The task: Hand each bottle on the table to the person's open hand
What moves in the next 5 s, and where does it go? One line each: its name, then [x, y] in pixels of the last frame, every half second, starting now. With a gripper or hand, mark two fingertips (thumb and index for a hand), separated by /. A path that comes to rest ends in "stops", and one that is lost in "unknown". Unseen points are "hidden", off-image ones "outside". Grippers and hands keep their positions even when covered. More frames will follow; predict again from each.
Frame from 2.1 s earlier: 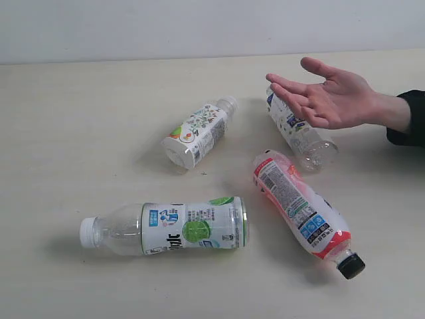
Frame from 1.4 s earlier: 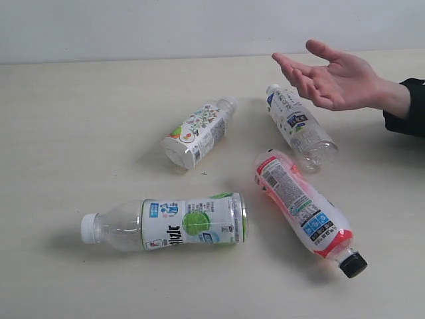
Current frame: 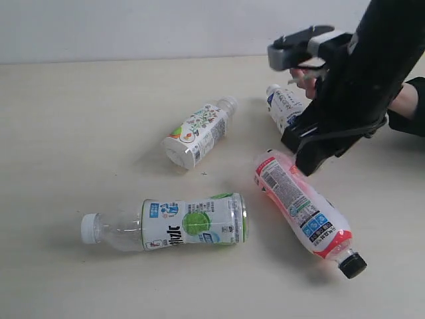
red and white bottle with black cap: [305, 210] [305, 210] [305, 210] [307, 210] [311, 210] [314, 209] [317, 175] [324, 83] [349, 66] [337, 103] [337, 103]
person's hand: [320, 48]/[290, 68] [313, 47]/[278, 61] [309, 43]/[274, 54] [310, 46]/[275, 57] [311, 48]/[274, 58] [310, 48]/[274, 58] [305, 51]/[273, 62] [305, 57]/[271, 70] [303, 62]/[272, 75] [308, 72]/[277, 84] [309, 72]/[280, 80]
robot's right gripper: [304, 164]/[333, 148] [291, 193]/[331, 171] [288, 190]/[327, 168] [286, 212]/[323, 191] [293, 220]/[321, 203] [297, 226]/[326, 208] [298, 199]/[328, 181] [301, 66]/[337, 50] [326, 75]/[361, 64] [316, 108]/[348, 97] [315, 107]/[347, 96]

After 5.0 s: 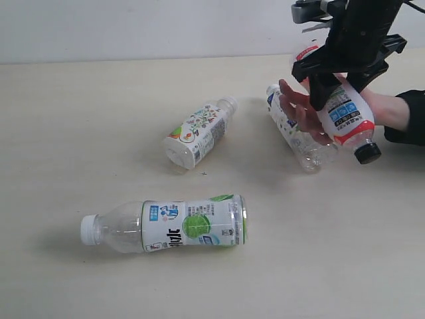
red and white bottle with black cap: [337, 103] [337, 104] [331, 108] [330, 101] [329, 92] [347, 67] [395, 8] hidden hidden hidden hidden
person's hand: [309, 72]/[280, 80] [309, 72]/[281, 82] [321, 69]/[280, 83] [319, 73]/[278, 84] [325, 66]/[275, 82] [361, 45]/[293, 75] [398, 5]/[365, 41] outside outside outside outside
robot's right gripper: [315, 107]/[347, 96] [313, 108]/[349, 97] [303, 101]/[350, 88] [320, 29]/[362, 19] outside outside outside outside stops

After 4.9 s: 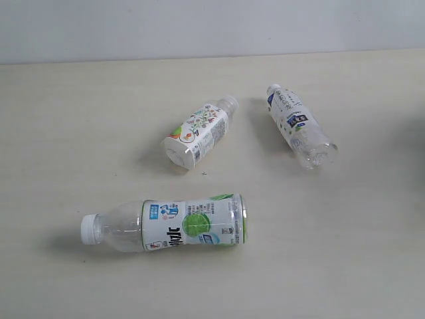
clear bottle with lime label: [169, 225] [169, 225] [169, 225] [169, 225] [169, 225] [169, 225] [169, 225] [168, 226] [168, 226] [169, 218] [190, 204]
person's hand: outside outside [294, 57]/[251, 82] [295, 55]/[252, 81] [296, 51]/[252, 80] stops
robot's right gripper: outside outside outside outside [256, 148]/[268, 134] [219, 217]/[217, 167] [181, 249]/[179, 190] [185, 264]/[182, 210] [185, 256]/[183, 218] [182, 245]/[182, 206] [190, 246]/[197, 205]

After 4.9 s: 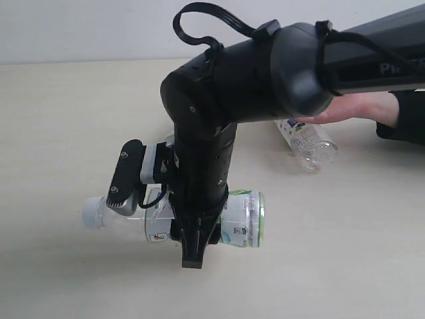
clear bottle with lime label: [179, 217] [238, 153] [300, 91] [336, 68] [330, 92] [325, 98] [323, 100] [363, 58] [402, 19] hidden hidden
person's hand: [298, 51]/[256, 80] [298, 53]/[256, 81] [296, 58]/[255, 84] [294, 65]/[255, 88] [297, 69]/[258, 87] [302, 72]/[263, 83] [310, 74]/[267, 79] [347, 38]/[304, 41] [379, 1]/[342, 3] outside outside
robot's right gripper: [193, 251]/[197, 210] [202, 209]/[220, 173] [281, 88]/[314, 71] [298, 79]/[333, 74] [297, 115]/[330, 109] [296, 118]/[328, 111] [284, 109]/[335, 99] [299, 34]/[350, 22] outside outside outside

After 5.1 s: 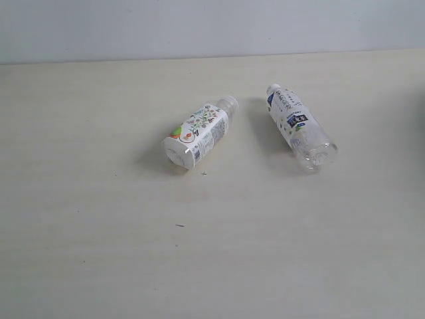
person's hand: outside outside outside [363, 0]/[322, 1] [341, 12]/[301, 15] [320, 24]/[281, 29] [307, 33]/[267, 38] [304, 36]/[264, 42] [297, 43]/[258, 52] [292, 51]/[255, 58] [294, 48]/[257, 52]
robot's right gripper: outside outside outside outside outside outside [305, 133]/[330, 128] [296, 136]/[320, 130] [295, 144]/[332, 136] [288, 137]/[331, 127] [285, 139]/[327, 129]

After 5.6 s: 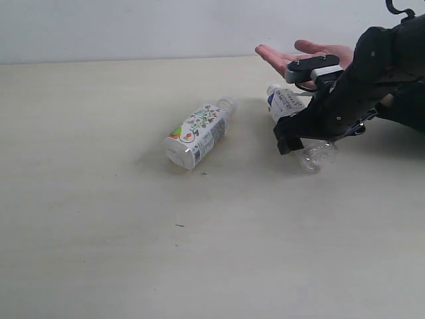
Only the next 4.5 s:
clear bottle with white and blue label: [300, 128] [300, 134] [308, 140] [314, 142] [312, 143] [311, 144] [308, 151] [307, 157] [306, 150] [303, 133]
robot's right gripper: [282, 150]/[326, 140] [288, 150]/[320, 143] [299, 155]/[334, 148] [304, 148]/[340, 140] [305, 146]/[340, 136] [307, 139]/[342, 128] [304, 159]/[337, 149] [304, 171]/[336, 161] [306, 172]/[338, 160] [303, 150]/[336, 139]

